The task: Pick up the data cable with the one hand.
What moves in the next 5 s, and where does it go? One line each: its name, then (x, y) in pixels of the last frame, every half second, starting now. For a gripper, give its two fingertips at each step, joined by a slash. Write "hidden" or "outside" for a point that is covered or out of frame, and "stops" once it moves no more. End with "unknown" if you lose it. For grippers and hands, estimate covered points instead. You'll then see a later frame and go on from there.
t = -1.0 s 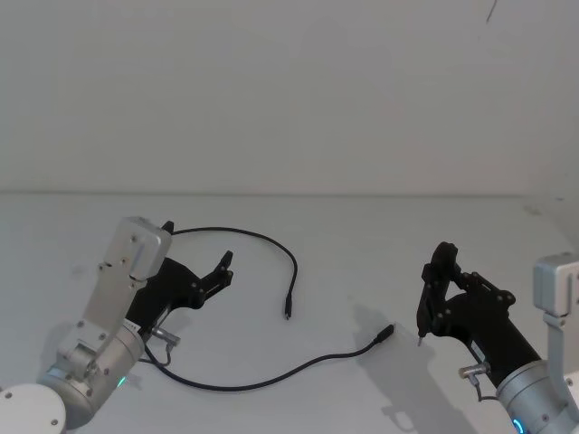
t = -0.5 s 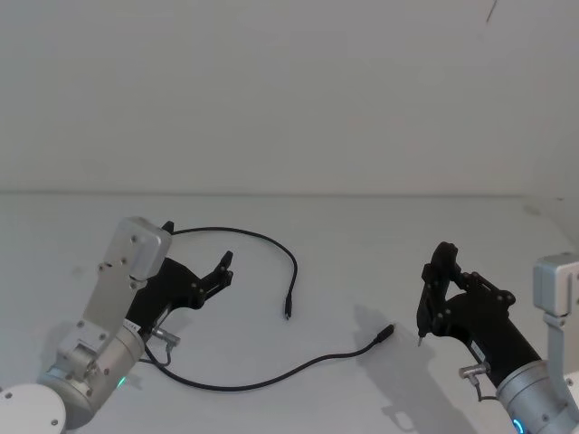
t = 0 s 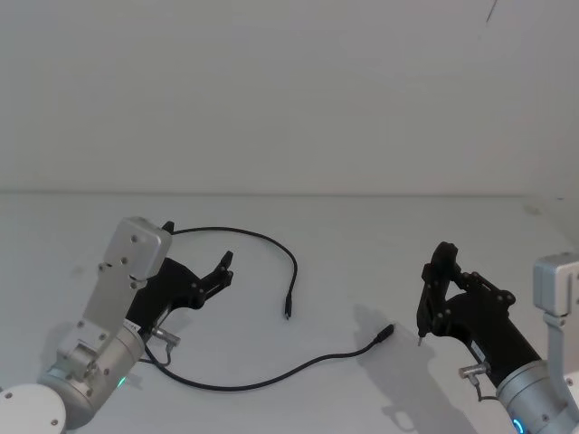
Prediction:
robot's left gripper: (172, 221)/(229, 252) (181, 221)/(237, 254) (207, 235)/(256, 275) (240, 268)/(280, 315) (271, 303)/(309, 351) (289, 314)/(329, 356) (306, 322)/(347, 363) (315, 332)/(356, 372) (326, 341)/(356, 370) (336, 351)/(346, 361) (338, 355)/(341, 358)

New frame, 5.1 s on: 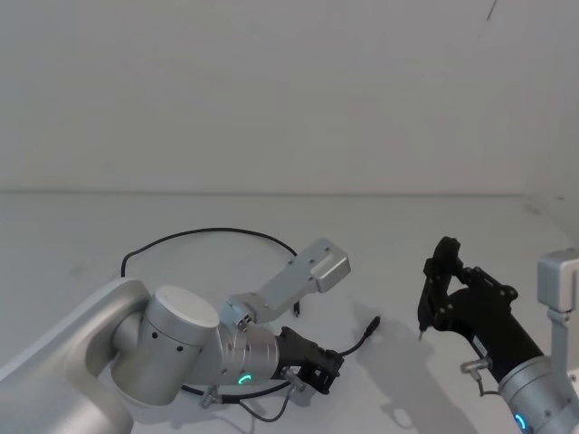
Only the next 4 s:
black data cable: (247, 314) (249, 311) (250, 307) (252, 302) (252, 300) (252, 298) stops
black voltage tester pen: (436, 285) (449, 241) (456, 226) (459, 212) (457, 209) (453, 209) (450, 208) stops
robot's left gripper: (338, 355)/(341, 358) (341, 348)/(344, 351) (338, 332)/(341, 336) (337, 320)/(339, 324) (336, 317)/(338, 321) stops
robot's right gripper: (431, 264)/(448, 259) (445, 220)/(463, 216) (456, 201)/(473, 199) (459, 186)/(475, 185) (459, 181)/(475, 181) (453, 185)/(468, 185) (450, 187)/(465, 186) stops

